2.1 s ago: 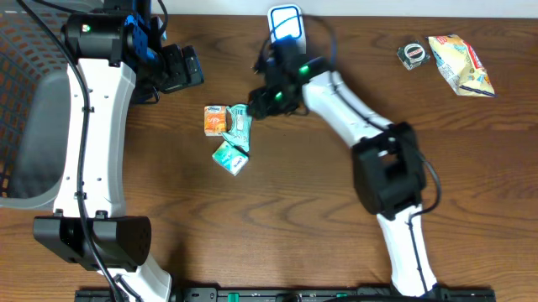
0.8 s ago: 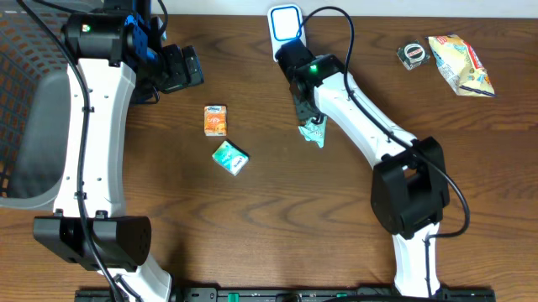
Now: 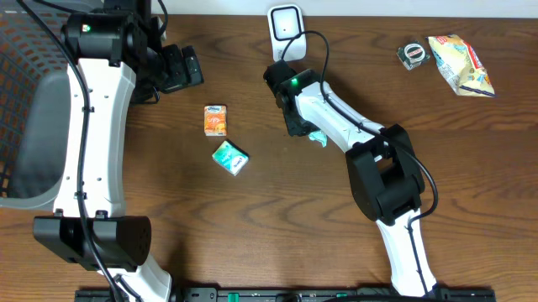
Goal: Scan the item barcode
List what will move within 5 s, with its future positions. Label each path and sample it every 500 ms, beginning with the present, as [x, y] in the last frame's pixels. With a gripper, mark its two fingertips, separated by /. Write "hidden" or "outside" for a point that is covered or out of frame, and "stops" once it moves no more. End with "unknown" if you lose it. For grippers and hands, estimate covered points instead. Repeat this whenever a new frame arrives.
light teal wipes packet: [314, 128] [316, 130] [318, 133] [330, 139] [329, 139] [325, 133] [317, 98] [314, 73] [318, 72] hidden hidden
right gripper: [294, 133]/[309, 131] [304, 133]/[313, 134] [314, 133]/[317, 137] [356, 128]/[370, 141] [333, 128]/[347, 138] [317, 128]/[322, 132] [311, 94]/[314, 98] [307, 69]/[310, 77] [291, 48]/[298, 55] [285, 23]/[297, 22] [343, 35]/[356, 36]

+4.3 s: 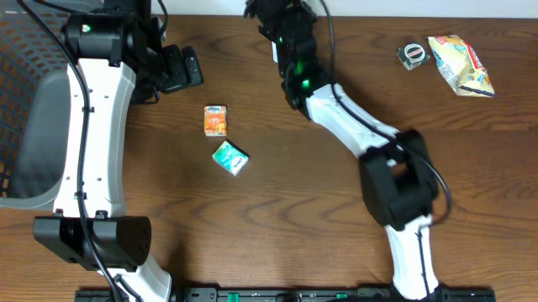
teal tissue pack: [230, 158] [230, 158] [230, 158] [230, 158] [230, 158] [230, 158] [230, 158] [242, 151] [290, 124] stops
right gripper: [262, 18]/[273, 17] [320, 30]/[332, 31] [378, 42]/[391, 44] [411, 52]/[424, 58] [344, 52]/[349, 72] [270, 98]/[282, 110] [235, 142]/[247, 152] [243, 141]/[255, 157] [289, 113]/[298, 129] [286, 118]/[298, 134] [284, 121]/[299, 136]

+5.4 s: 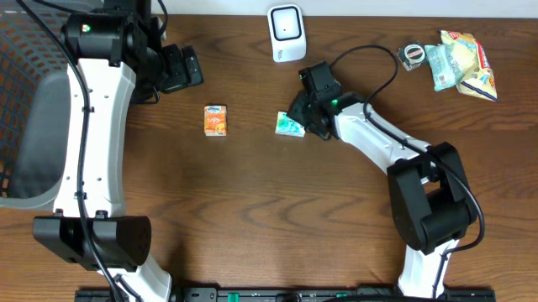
teal tissue pack: [290, 124] [290, 123] [291, 122] [293, 118] [301, 105] [301, 107] hidden [324, 134] [324, 134] [322, 131] [319, 126]
right gripper: [288, 114]/[303, 128] [286, 119]/[301, 133] [283, 123]/[299, 138] [285, 121]/[300, 136] [306, 95]/[313, 108] [293, 87]/[301, 102] [287, 99]/[290, 119] [309, 118]/[315, 138] [321, 131]/[326, 153] [325, 126]/[326, 148] [322, 107]/[322, 128]

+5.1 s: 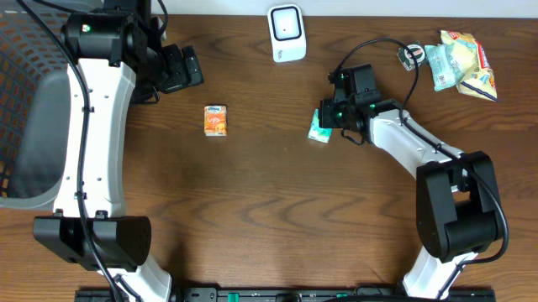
teal tissue pack: [319, 126] [320, 126] [319, 126] [315, 119] [305, 110] [298, 108] [293, 104] hidden hidden hidden [420, 85]
right gripper: [320, 107]/[320, 127] [328, 112]/[330, 125] [319, 121]/[321, 131] [315, 116]/[316, 124] [305, 110]/[307, 113] [299, 108]/[302, 116] [290, 84]/[297, 94] [279, 32]/[288, 34] [281, 9]/[292, 8] [363, 18]/[368, 40] [397, 57]/[398, 79]

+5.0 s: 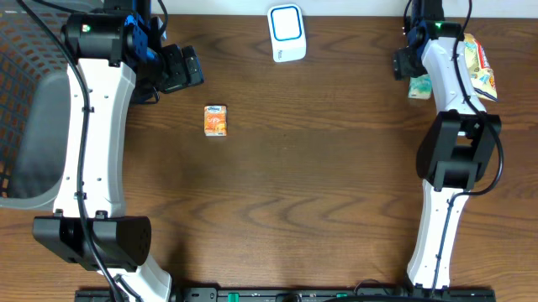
orange tissue pack: [215, 120] [215, 120] [216, 120] [216, 121] [250, 119] [283, 119] [283, 119] hidden [288, 118] [295, 141] [303, 139]
right gripper: [397, 57]/[398, 79] [319, 42]/[319, 59] [268, 76]/[270, 96] [217, 110]/[222, 133] [247, 109]/[254, 130] [271, 110]/[286, 112] [254, 110]/[265, 131] [266, 111]/[276, 126] [286, 110]/[291, 120] [298, 133]/[305, 139] [314, 132]/[329, 141]

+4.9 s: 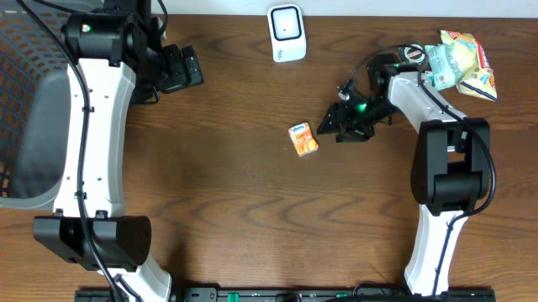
orange tissue pack: [303, 139] [303, 140] [298, 138] [293, 107] [291, 101] hidden hidden hidden hidden hidden hidden
right gripper: [318, 131]/[336, 139] [298, 134]/[300, 146] [298, 136]/[298, 144] [293, 109]/[294, 113] [293, 99]/[297, 110] [292, 63]/[298, 78] [284, 18]/[292, 29] [273, 14]/[283, 21] [375, 35]/[384, 54] [399, 35]/[407, 61] [397, 29]/[404, 60]

